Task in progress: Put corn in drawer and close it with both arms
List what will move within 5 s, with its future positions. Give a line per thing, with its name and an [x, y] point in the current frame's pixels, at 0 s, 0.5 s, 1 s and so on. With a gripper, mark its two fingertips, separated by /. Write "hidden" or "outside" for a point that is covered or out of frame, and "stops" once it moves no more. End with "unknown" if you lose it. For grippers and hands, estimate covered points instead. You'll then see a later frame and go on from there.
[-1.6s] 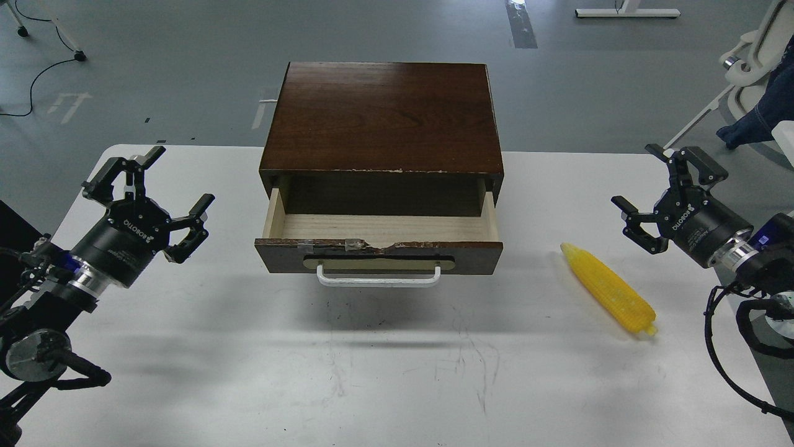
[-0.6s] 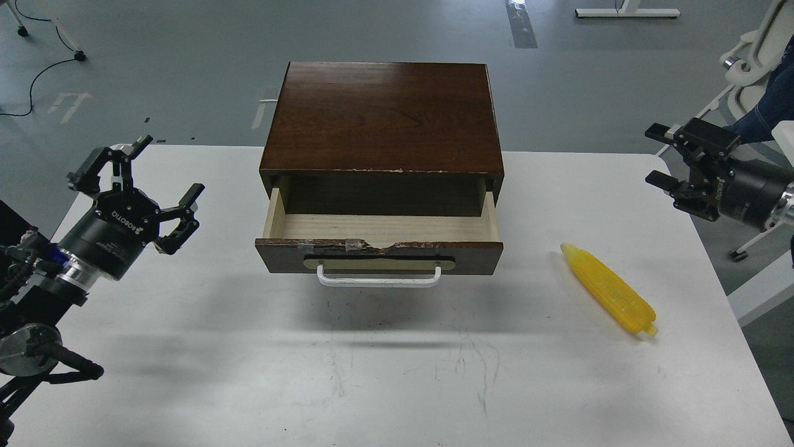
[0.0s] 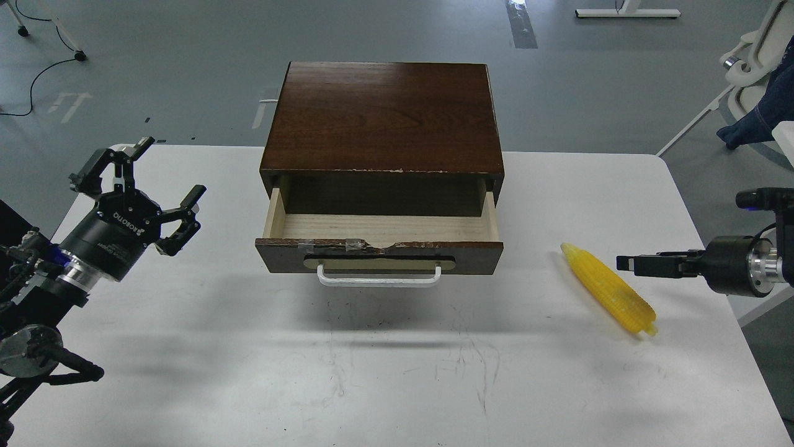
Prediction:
yellow corn cob: [609, 289] [609, 289] [597, 281] [532, 236] [466, 191] [417, 176] [392, 196] [388, 220] stops
robot's left gripper: [150, 145]/[201, 188] [158, 148]/[207, 192] [158, 148]/[207, 192] [155, 146]/[204, 190] [150, 143]/[199, 187] [144, 136]/[195, 182] [143, 134]/[194, 180] [143, 134]/[194, 180] [130, 127]/[184, 172] [119, 58]/[176, 114] [344, 138]/[349, 149]
robot's right gripper: [614, 254]/[651, 253] [596, 276]/[632, 272] [593, 289]/[601, 288] [574, 218]/[577, 218] [482, 124]/[485, 123] [411, 180]/[413, 175] [384, 217]/[400, 174] [361, 200]/[386, 155] [453, 53]/[481, 77] [617, 101]/[595, 149] [630, 132]/[608, 178]

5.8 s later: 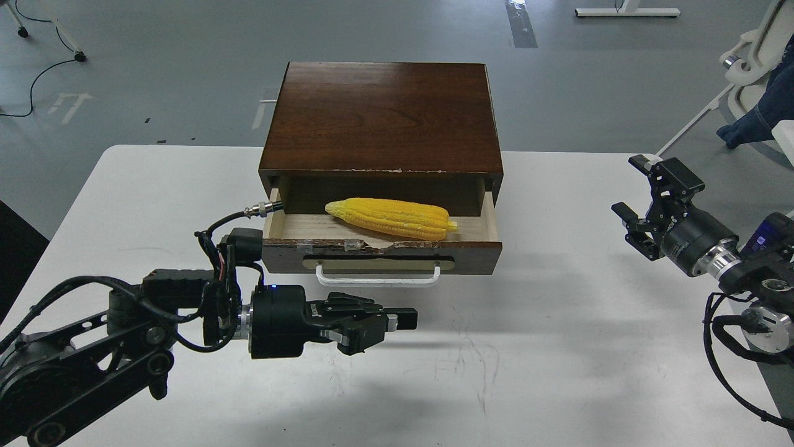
yellow corn cob: [391, 219] [391, 219] [391, 219] [391, 219] [391, 209] [392, 199] [391, 188] hidden hidden hidden hidden
wooden drawer with white handle: [380, 233] [380, 233] [380, 233] [380, 233] [379, 224] [378, 215] [378, 204] [379, 193] [380, 184] stops
robot's left gripper: [421, 333]/[421, 333] [393, 337]/[393, 337] [385, 321]/[385, 321] [377, 306]/[377, 306] [374, 295]/[374, 295] [367, 278]/[367, 278] [359, 261]/[359, 261] [353, 249]/[353, 249] [345, 232]/[345, 232] [346, 229]/[346, 229] [334, 229]/[327, 251]
robot's right gripper: [638, 151]/[618, 195] [637, 154]/[617, 199] [636, 163]/[616, 207] [636, 166]/[616, 210] [635, 169]/[616, 213] [635, 177]/[616, 221] [636, 178]/[617, 222] [635, 181]/[617, 225] [636, 183]/[618, 226] [635, 185]/[617, 228] [635, 177]/[615, 221]

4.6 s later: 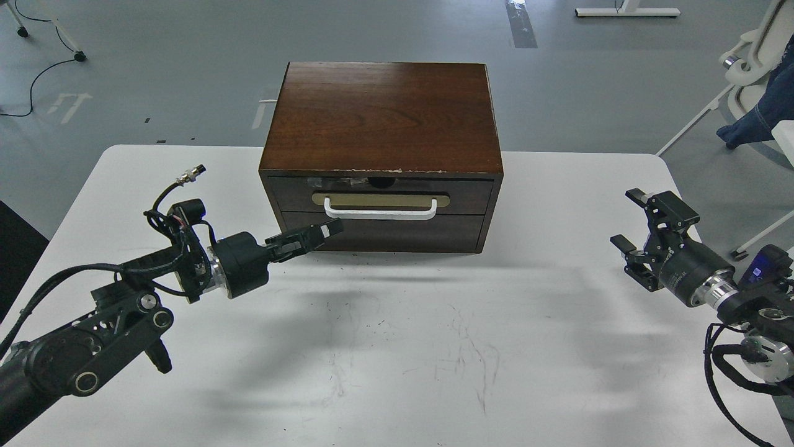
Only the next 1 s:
robot's left gripper: [346, 232]/[346, 232] [315, 200]/[316, 229] [193, 133]/[235, 181]
robot's right gripper: [635, 185]/[617, 228] [634, 172]/[613, 215] [646, 143]/[615, 185]

